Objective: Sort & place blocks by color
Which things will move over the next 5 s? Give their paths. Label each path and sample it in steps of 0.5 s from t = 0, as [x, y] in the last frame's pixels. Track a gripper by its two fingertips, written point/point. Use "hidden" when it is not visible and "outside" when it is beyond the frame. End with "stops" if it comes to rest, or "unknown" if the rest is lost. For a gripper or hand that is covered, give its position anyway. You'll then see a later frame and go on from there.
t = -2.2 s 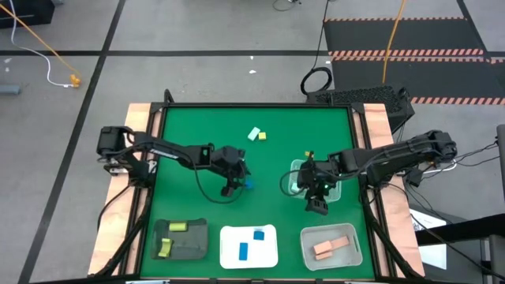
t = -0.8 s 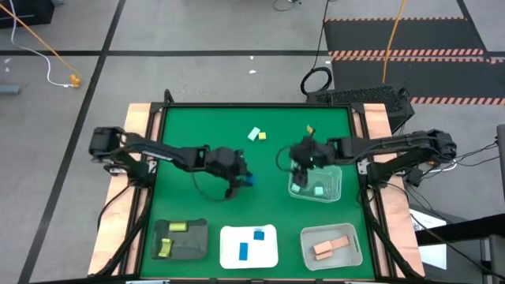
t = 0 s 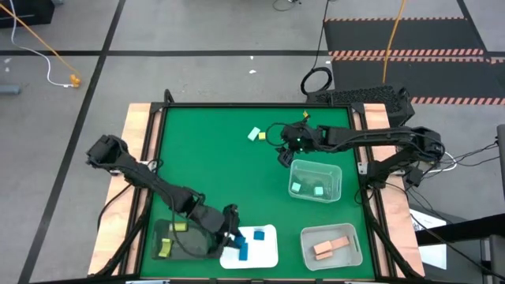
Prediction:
small blue block: [239, 241] [235, 251] [229, 250] [232, 249] stops
yellow cube: [262, 136] [262, 136] [262, 136] [262, 136] [262, 136] [262, 136] [262, 136] [261, 136] [255, 139] stops
robot's left gripper: [243, 241]/[240, 248] [241, 243]/[240, 253] [257, 218]/[256, 227] [258, 167]/[261, 173] [256, 167]/[258, 173] [235, 152]/[237, 158] [227, 142]/[229, 147] [226, 142]/[229, 147] [234, 145]/[238, 149] [245, 142]/[250, 144] [249, 142]/[254, 144]
robot's right gripper: [276, 148]/[282, 139] [275, 148]/[281, 139] [270, 144]/[277, 137] [267, 140]/[274, 134] [258, 135]/[266, 130] [257, 136]/[265, 131] [259, 137]/[266, 132] [261, 144]/[264, 141] [254, 140]/[256, 135] [251, 144]/[253, 137] [250, 145]/[251, 139]

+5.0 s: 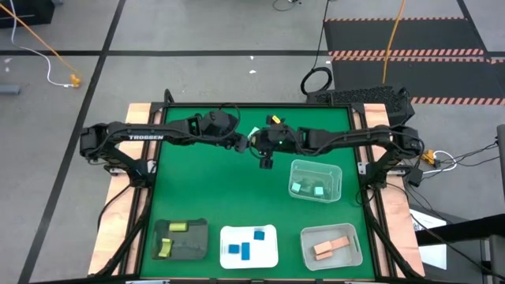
yellow cube: [252, 141] [251, 143] [249, 144] [245, 153] [226, 182] [206, 204] hidden hidden hidden [199, 240] [199, 240]
robot's left gripper: [249, 142]/[254, 144] [250, 142]/[255, 144] [251, 144]/[253, 145] [247, 143]/[248, 144] [231, 180]/[232, 181] [193, 218]/[195, 219] [180, 235]/[183, 236] [181, 236]/[185, 237] [187, 240]/[197, 243] [212, 242]/[221, 244] [226, 219]/[233, 221]
robot's right gripper: [250, 145]/[251, 139] [246, 147]/[247, 141] [246, 149]/[247, 140] [264, 159]/[265, 147] [276, 157]/[279, 147] [264, 152]/[268, 141] [259, 151]/[263, 141] [258, 150]/[262, 140] [258, 159]/[260, 149] [253, 150]/[254, 139] [263, 134]/[265, 124]

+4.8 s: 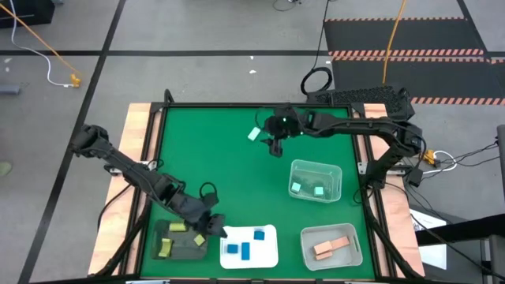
long mint block: [254, 133] [254, 133] [254, 133] [254, 133] [254, 133] [254, 133] [255, 134] [260, 144] [267, 148] [273, 149] [275, 146]
robot's left gripper: [218, 235]/[226, 238] [233, 182]/[240, 186] [244, 144]/[250, 151] [247, 132]/[255, 139] [248, 134]/[255, 140] [248, 133]/[256, 138] [250, 139]/[253, 142] [256, 143]/[260, 146] [264, 153]/[266, 158] [274, 147]/[276, 152] [275, 142]/[277, 148]
robot's right gripper: [260, 141]/[261, 130] [270, 140]/[274, 132] [283, 141]/[289, 132] [284, 141]/[291, 136] [289, 145]/[296, 139] [291, 142]/[297, 135] [291, 142]/[297, 135] [288, 141]/[294, 135] [280, 139]/[286, 139] [278, 144]/[281, 147] [276, 141]/[277, 143]

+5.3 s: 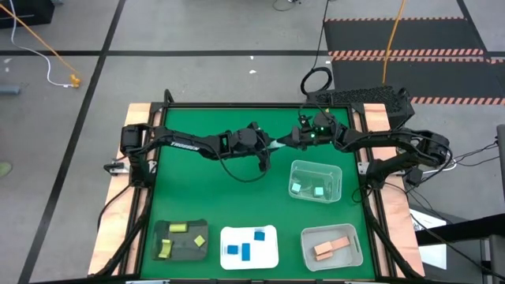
long mint block: [276, 144] [287, 148] [298, 151] [304, 159] [307, 168] [311, 178] [316, 179] [320, 179] [325, 179] stops
robot's left gripper: [276, 140]/[278, 146] [274, 135]/[280, 148] [259, 129]/[267, 140] [221, 122]/[227, 130] [193, 128]/[198, 137] [187, 141]/[192, 149] [207, 154]/[209, 162] [208, 162]/[210, 169] stops
robot's right gripper: [276, 141]/[277, 142] [279, 141]/[280, 142] [296, 144]/[297, 144] [306, 175]/[306, 174] [310, 186]/[310, 185] [311, 179]/[312, 177] [309, 180]/[313, 173] [308, 175]/[314, 165] [307, 167]/[313, 155] [303, 153]/[306, 143] [306, 153]/[309, 144]

